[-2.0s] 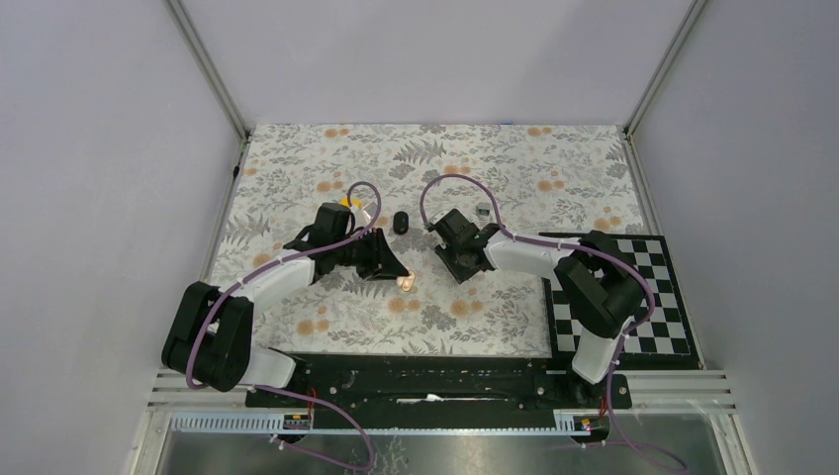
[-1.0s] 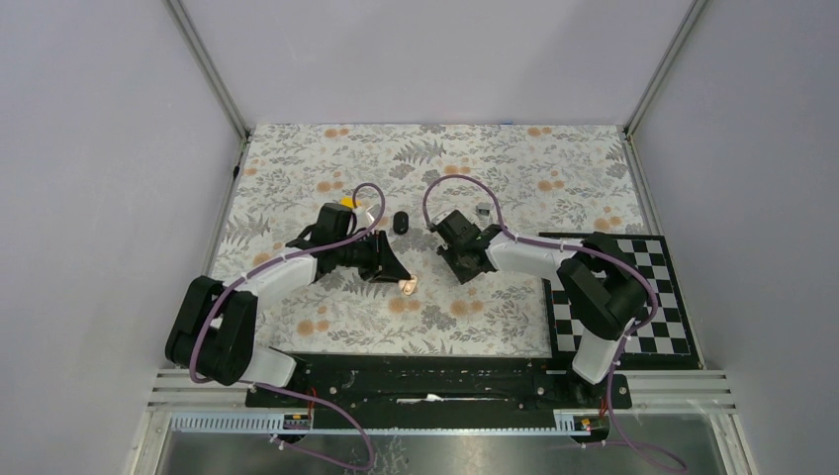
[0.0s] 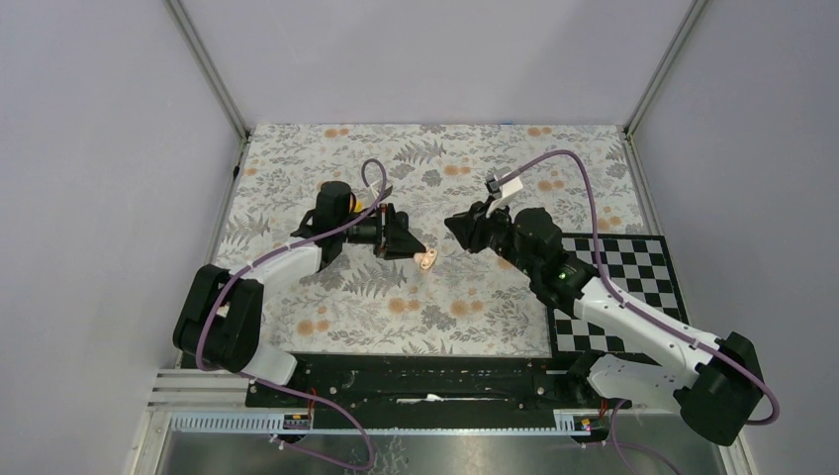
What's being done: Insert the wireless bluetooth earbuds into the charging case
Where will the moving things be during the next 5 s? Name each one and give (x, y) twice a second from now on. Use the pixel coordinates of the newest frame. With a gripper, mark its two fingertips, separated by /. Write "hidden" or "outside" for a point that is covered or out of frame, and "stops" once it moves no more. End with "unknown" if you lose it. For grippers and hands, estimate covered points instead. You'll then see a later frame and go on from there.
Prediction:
pale pink charging case: (425, 260) (427, 247) (429, 240) (429, 244) (429, 249) (429, 251) stops
first pale earbud: (443, 222) (438, 223) (434, 223) (433, 224) (433, 225) (430, 231) (428, 237) stops
robot's left gripper: (424, 252)/(426, 249) (427, 240)/(428, 237) (428, 231)/(428, 227) (428, 231)/(428, 227) (428, 242)/(428, 236) stops
robot's right gripper: (447, 219)/(452, 216) (440, 217)/(445, 214) (436, 218)/(441, 215) (435, 217)/(440, 214) (436, 220)/(441, 217) (433, 228)/(438, 225) (431, 233)/(435, 230) (431, 236)/(435, 232) stops

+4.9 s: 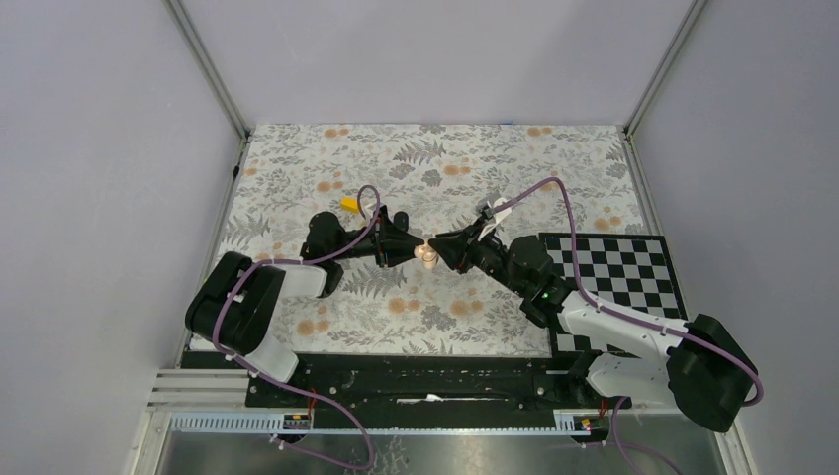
pale pink charging case: (426, 255) (426, 257) (427, 258) (429, 260) (427, 260) (430, 252) (428, 258) (373, 247) (350, 252) (342, 257) (341, 261)
first pale earbud: (427, 243) (427, 244) (427, 245) (430, 249) (429, 255) (431, 251) (430, 257) (375, 247) hidden hidden hidden
robot's left gripper: (426, 247)/(425, 241) (426, 249)/(426, 243) (427, 249)/(427, 244) (428, 252)/(428, 246) (428, 252)/(428, 246) (428, 249)/(428, 243) (427, 252)/(428, 248) (372, 241)/(375, 237) (345, 246)/(349, 243) (337, 251)/(341, 248) (337, 253)/(341, 250)
robot's right gripper: (430, 240)/(434, 237) (430, 243)/(434, 240) (430, 244)/(435, 240) (433, 246)/(438, 243) (432, 255)/(436, 252) (423, 261)/(443, 247) (449, 257)/(479, 241) (443, 262)/(477, 248) (399, 253)/(427, 244) (383, 247)/(400, 242) (379, 250)/(391, 244)

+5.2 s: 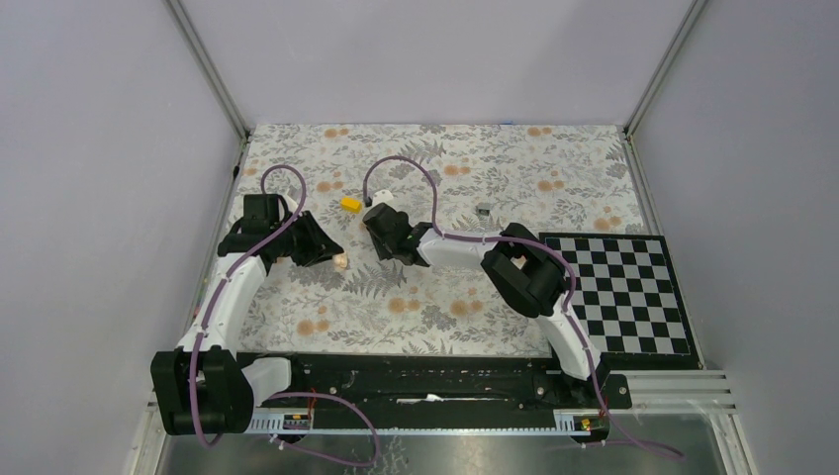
pale pink charging case: (341, 261) (341, 263) (350, 266) (364, 266) stops
robot's left gripper: (337, 253)/(341, 250) (337, 254)/(342, 251) (347, 260)/(352, 257) (365, 258)/(370, 256) stops
robot's right gripper: (382, 247)/(391, 243) (396, 253)/(402, 250) (450, 285)/(457, 282) (466, 301)/(487, 297) (456, 307)/(476, 305) (420, 297)/(437, 294) (439, 306)/(461, 307) (434, 307)/(444, 308) (436, 309)/(445, 310) (436, 303)/(446, 304) (428, 298)/(437, 298)

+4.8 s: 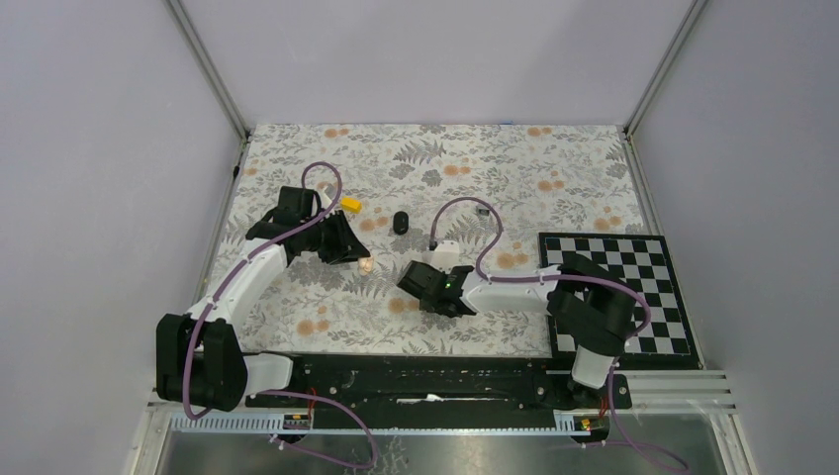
pale pink charging case: (366, 264) (365, 264) (365, 264) (364, 265) (365, 267) (368, 269) (394, 278) (419, 248) (423, 229) (424, 235) (425, 247)
first pale earbud: hidden hidden hidden hidden hidden hidden (397, 278) (421, 248) (425, 229) (426, 235) (426, 247)
second pale earbud: hidden hidden hidden hidden hidden (419, 310) hidden (431, 238) (432, 231) (439, 227) (446, 231)
robot's left gripper: (363, 256)/(368, 254) (363, 256)/(368, 253) (363, 256)/(368, 253) (363, 256)/(368, 253) (363, 258)/(368, 255) (368, 261)/(373, 259) (394, 272)/(397, 270) (418, 240)/(419, 236) (421, 222)/(422, 217) (422, 226)/(424, 223) (422, 240)/(424, 239)
robot's right gripper: (429, 299)/(440, 299) (430, 297)/(436, 297) (429, 300)/(440, 298) (428, 298)/(437, 296) (429, 300)/(437, 299) (430, 296)/(430, 296) (443, 261)/(443, 261) (436, 236)/(436, 236) (436, 228)/(436, 228) (443, 222)/(443, 222) (455, 227)/(455, 227)

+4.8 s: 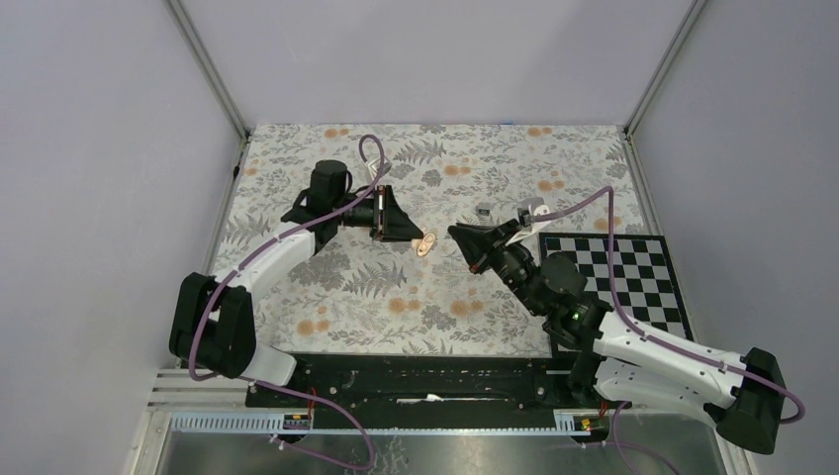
second pale earbud: (447, 228) (445, 237) (438, 242) (431, 248) (428, 250) (427, 250) (427, 248) stops
robot's right gripper: (453, 224)/(453, 224) (450, 234)/(450, 234) (436, 243)/(436, 243) (429, 243)/(429, 243) (428, 250)/(428, 250) (429, 248)/(429, 248) (427, 248)/(427, 248) (429, 243)/(429, 243) stops

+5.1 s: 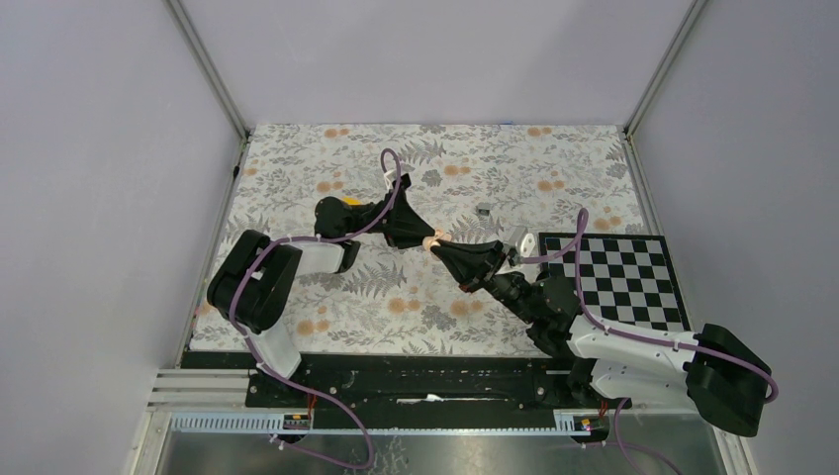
robot's right gripper: (434, 242)/(434, 242) (434, 243)/(434, 243) (435, 243)/(435, 243) (435, 243)/(435, 243) (436, 245)/(437, 243) (433, 250)/(445, 236) (432, 255)/(452, 230) (438, 234)/(465, 212) stops

